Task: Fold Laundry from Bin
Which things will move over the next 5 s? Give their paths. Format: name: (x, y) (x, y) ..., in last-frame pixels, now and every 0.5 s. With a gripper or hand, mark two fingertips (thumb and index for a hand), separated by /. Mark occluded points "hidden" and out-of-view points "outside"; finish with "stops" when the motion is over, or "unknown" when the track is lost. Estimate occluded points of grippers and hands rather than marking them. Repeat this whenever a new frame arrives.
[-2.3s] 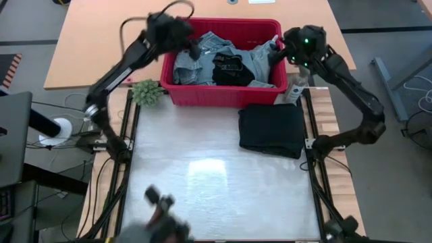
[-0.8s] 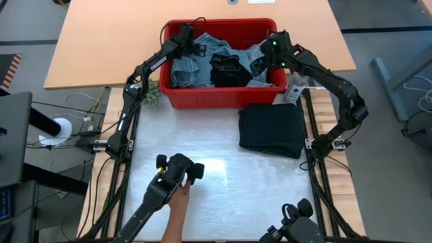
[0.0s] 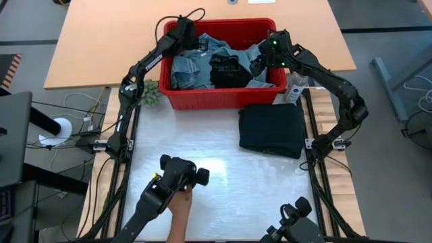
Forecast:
blue striped shirt: (201, 62) (201, 62) (201, 61) (202, 60) (202, 59) (202, 59) (201, 59) (198, 53) (197, 49) stops
hand on the left: (190, 186)/(177, 180) (167, 189)/(161, 173) (166, 189)/(162, 173) (164, 189)/(163, 172) (162, 188)/(164, 172) (165, 217)/(168, 202) (154, 237)/(153, 230) (140, 236)/(135, 229) (138, 239)/(140, 231) outside outside
hand on the right: outside outside outside outside (281, 231)/(294, 217) (263, 218)/(277, 196) (258, 224)/(270, 197) (261, 219)/(270, 202) (253, 224)/(261, 213) (244, 226)/(251, 215) (238, 227)/(244, 216)
robot's left gripper: (198, 41)/(198, 41) (201, 52)/(203, 56) (193, 48)/(196, 55) (189, 54)/(189, 56) (192, 36)/(192, 37) (200, 30)/(200, 30) (198, 39)/(198, 39) (186, 6)/(186, 6) outside outside outside
robot's right gripper: (250, 63)/(257, 58) (250, 63)/(256, 57) (249, 63)/(255, 58) (250, 63)/(256, 57) (250, 54)/(257, 49) (235, 44)/(240, 38) (228, 48)/(232, 41) (225, 55)/(228, 45) (220, 51)/(224, 42) (209, 58)/(213, 50) (206, 51)/(207, 50)

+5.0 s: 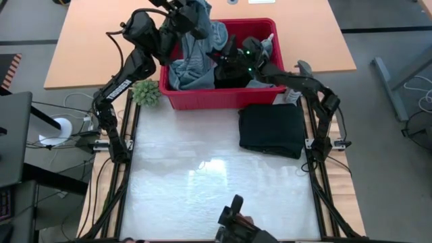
blue striped shirt: (198, 47) (204, 41) (218, 36) (211, 58) (212, 104) (228, 124) (232, 137) (209, 131) (217, 132) (226, 133) (217, 152)
hand on the right: (236, 226)/(242, 215) (264, 232)/(276, 223) outside outside outside outside outside outside outside outside outside
robot's left gripper: outside outside outside outside (154, 78)/(154, 78) (231, 92)/(231, 93) (246, 56)/(246, 56) (167, 93)/(167, 93) (203, 82)/(203, 82) (222, 64)/(222, 64) (166, 140)/(166, 140)
robot's right gripper: (206, 52)/(208, 49) (218, 21)/(219, 21) (259, 1)/outside (279, 48)/(279, 47) (255, 140)/(254, 139) (264, 127)/(264, 127) (275, 93)/(275, 92) (250, 108)/(251, 107) (258, 103)/(258, 103) (269, 88)/(269, 87) (246, 175)/(246, 174)

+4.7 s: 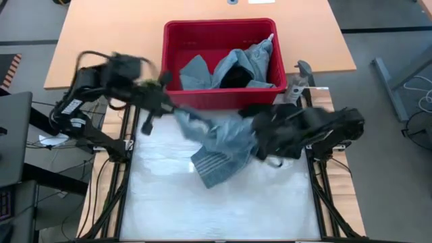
blue striped shirt: (221, 146) (213, 157) (212, 170) (210, 177) (213, 177) (213, 177) (214, 177) (211, 180) (216, 193) (217, 197) (216, 197)
robot's left gripper: (185, 114)/(185, 114) (160, 159)/(160, 159) (166, 183)/(166, 184) (158, 190)/(157, 195) (180, 136)/(181, 141) (195, 131)/(195, 136) (197, 130)/(197, 135) (199, 127)/(200, 132) (223, 139)/(221, 144) (248, 156)/(241, 163) (251, 160)/(245, 169)
robot's right gripper: (252, 129)/(252, 129) (240, 190)/(240, 188) (246, 209)/(244, 204) (232, 165)/(233, 155) (222, 147)/(229, 142) (228, 149)/(235, 144) (235, 153)/(235, 153) (244, 162)/(244, 162) (265, 202)/(265, 202) (264, 208)/(265, 208) (261, 211)/(262, 211)

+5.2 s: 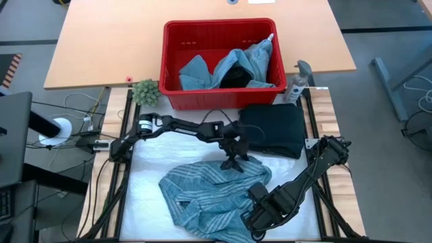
blue striped shirt: (216, 197) (217, 186) (218, 175) (216, 167) (205, 173) (202, 176) stops
robot's left gripper: (250, 164)/(245, 173) (249, 163)/(249, 163) (247, 119)/(247, 119) (182, 93)/(182, 93) (159, 119)/(159, 122) (187, 112)/(186, 117) (212, 136)/(208, 140) (213, 145)/(209, 149) (217, 149)/(212, 155) (221, 151)/(216, 157) (221, 151)/(219, 155)
robot's right gripper: (260, 211)/(260, 211) (267, 203)/(267, 203) (264, 201)/(264, 201) (248, 212)/(248, 212) (245, 220)/(253, 217) (243, 178)/(253, 177) (248, 174)/(257, 175) (243, 168)/(253, 169) (239, 169)/(249, 169) (238, 169)/(248, 169) (240, 172)/(243, 172)

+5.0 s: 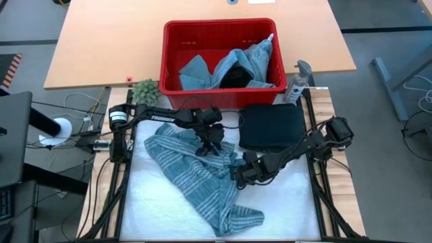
blue striped shirt: (202, 177) (203, 177) (220, 171) (231, 165) (236, 165) (238, 168) (240, 172) (242, 174) stops
robot's left gripper: (221, 151)/(219, 155) (224, 146)/(224, 146) (243, 116)/(243, 116) (248, 96)/(248, 96) (256, 115)/(256, 115) (265, 106)/(265, 106) (264, 115)/(264, 115) (254, 121)/(251, 126) (249, 105)/(246, 115) (219, 99)/(215, 108) (180, 104)/(179, 111)
robot's right gripper: (240, 172)/(243, 172) (249, 171)/(250, 171) (273, 175)/(273, 175) (284, 209)/(284, 209) (289, 231)/(289, 231) (291, 230)/(291, 230) (284, 220)/(287, 221) (277, 222)/(289, 224) (273, 214)/(286, 215) (258, 165)/(263, 165) (261, 150)/(261, 150)

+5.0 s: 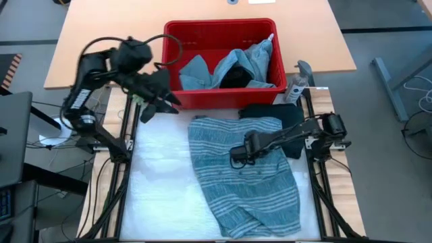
blue striped shirt: (244, 175) (244, 175) (244, 175) (244, 175) (244, 175) (244, 175) (244, 175) (244, 175) (242, 174) (235, 173) (229, 172)
robot's left gripper: (180, 104)/(179, 111) (185, 127)/(185, 131) (182, 160)/(182, 162) (185, 172)/(185, 177) (196, 171)/(196, 179) (195, 164)/(196, 172) (198, 165)/(198, 173) (200, 169)/(200, 173) (201, 167)/(201, 167) (190, 170)/(190, 170) (159, 168)/(159, 168)
robot's right gripper: (261, 150)/(261, 150) (276, 153)/(276, 153) (274, 148)/(275, 147) (273, 147)/(274, 146) (273, 147)/(274, 146) (271, 148)/(272, 147) (270, 148)/(271, 147) (260, 152)/(260, 152) (265, 153)/(265, 153) (270, 154)/(270, 154) (270, 154)/(270, 154)

